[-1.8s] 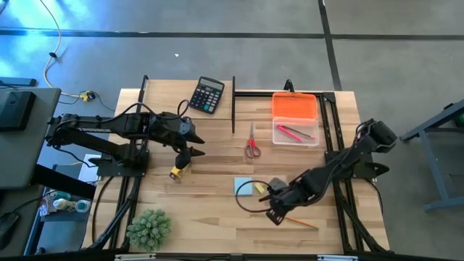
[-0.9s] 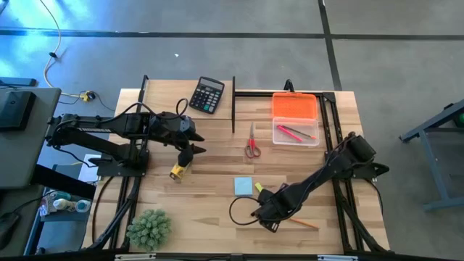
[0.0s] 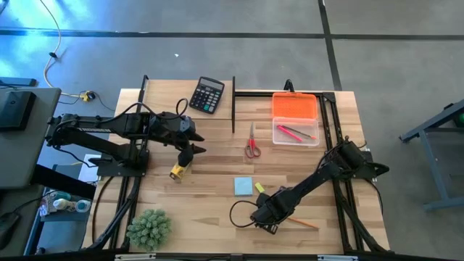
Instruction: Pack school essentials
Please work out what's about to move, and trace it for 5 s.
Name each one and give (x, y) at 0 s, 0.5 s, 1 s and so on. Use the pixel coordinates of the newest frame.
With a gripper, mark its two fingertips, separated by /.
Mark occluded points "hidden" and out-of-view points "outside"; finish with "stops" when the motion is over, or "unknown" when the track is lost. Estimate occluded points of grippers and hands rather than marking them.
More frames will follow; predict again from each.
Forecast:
orange pencil: (299, 222) (299, 223) hidden hidden (300, 123) (300, 125) (300, 130) (299, 131) (298, 128) hidden hidden
robot's left gripper: (204, 141)/(206, 150) (204, 140)/(206, 149) (204, 140)/(206, 149) (204, 141)/(206, 149) (204, 139)/(206, 148) (204, 136)/(206, 144) (203, 133)/(206, 141) (203, 132)/(206, 140) (203, 132)/(207, 140) (203, 134)/(206, 142) (205, 136)/(208, 148)
robot's right gripper: (276, 216)/(278, 211) (277, 214)/(277, 213) (262, 201)/(263, 201) (263, 146)/(263, 146) (285, 97)/(285, 96) (286, 112)/(286, 112) (286, 121)/(286, 121) (285, 122)/(287, 118) (283, 126)/(286, 121) (278, 126)/(282, 122) (272, 135)/(274, 130)

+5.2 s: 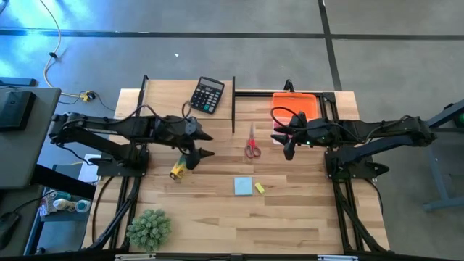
robot's left gripper: (214, 141)/(215, 154) (223, 155)/(224, 168) (235, 160)/(236, 174) (238, 168)/(239, 181) (240, 173)/(241, 187) (241, 172)/(241, 191) (242, 175)/(242, 193) (243, 177)/(243, 195) stops

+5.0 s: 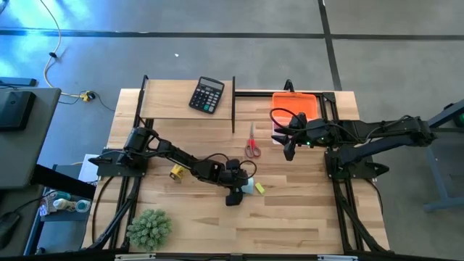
blue sticky note pad: (245, 186) (246, 186) (248, 182) (253, 170) (259, 158) (262, 152) (269, 148) (272, 144) (274, 142) (281, 138) (294, 130)
robot's left gripper: (243, 180)/(243, 193) (243, 183)/(243, 191) (247, 181)/(248, 188) (257, 168)/(259, 174) (258, 156)/(261, 162) (262, 152)/(265, 158) (271, 146)/(272, 154) (275, 140)/(276, 147) (275, 138)/(276, 146) (275, 138)/(276, 147) (271, 137)/(273, 151)
robot's right gripper: (272, 136)/(275, 131) (272, 136)/(275, 131) (272, 136)/(275, 131) (271, 130)/(273, 125) (281, 105)/(284, 99) (289, 110)/(293, 107) (282, 136)/(287, 134) (280, 141)/(285, 140) (275, 141)/(279, 141) (277, 141)/(278, 141) (290, 141)/(290, 141)

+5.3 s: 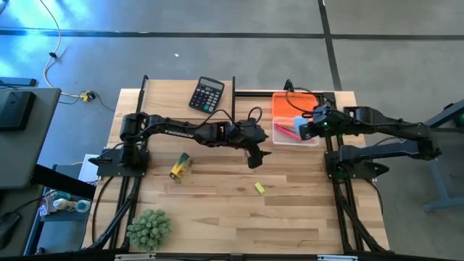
blue sticky note pad: (302, 125) (300, 126) (293, 128) (288, 130) stops
robot's left gripper: (268, 138)/(270, 153) (266, 131)/(269, 146) (266, 130)/(268, 145) (266, 130)/(268, 145) (266, 130)/(268, 145) (266, 130)/(268, 145) (264, 131)/(266, 146) (249, 136)/(254, 149) (249, 148)/(254, 161) (238, 147)/(241, 160) (230, 147)/(232, 161)
robot's right gripper: (304, 129)/(305, 128) (307, 122)/(307, 122) (289, 133)/(289, 133) (287, 132)/(288, 132) (286, 133)/(288, 134) (287, 133)/(291, 135) (296, 126)/(300, 127) (289, 133)/(292, 132) (285, 143)/(287, 140) (276, 148)/(278, 144) (275, 173)/(275, 167)

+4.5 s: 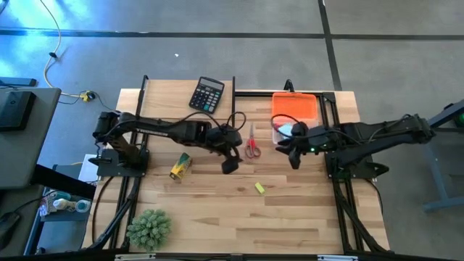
robot's left gripper: (238, 147)/(241, 160) (230, 147)/(232, 161) (215, 135)/(218, 149) (207, 129)/(211, 143) stops
robot's right gripper: (276, 148)/(278, 144) (275, 173)/(275, 167) (268, 183)/(268, 176) (255, 188)/(258, 181) (253, 186)/(259, 180) (255, 187)/(261, 181) (254, 186)/(260, 181) (256, 188)/(261, 184) (258, 188)/(261, 186) stops

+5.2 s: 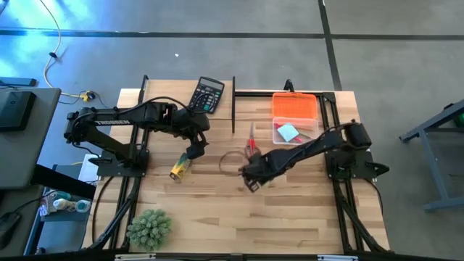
robot's left gripper: (205, 128)/(208, 143) (205, 129)/(208, 143) (205, 129)/(208, 143) (206, 128)/(210, 142) (214, 126)/(220, 139) (219, 124)/(226, 135) (221, 116)/(231, 126) (232, 132)/(243, 137) (238, 145)/(250, 149) (237, 148)/(248, 153) (236, 148)/(248, 153)
robot's right gripper: (260, 177)/(263, 175) (281, 134)/(284, 133) (300, 108)/(303, 106) (300, 124)/(302, 122) (302, 132)/(304, 131) (299, 129)/(305, 125) (295, 107)/(301, 102) (295, 104)/(302, 99) stops

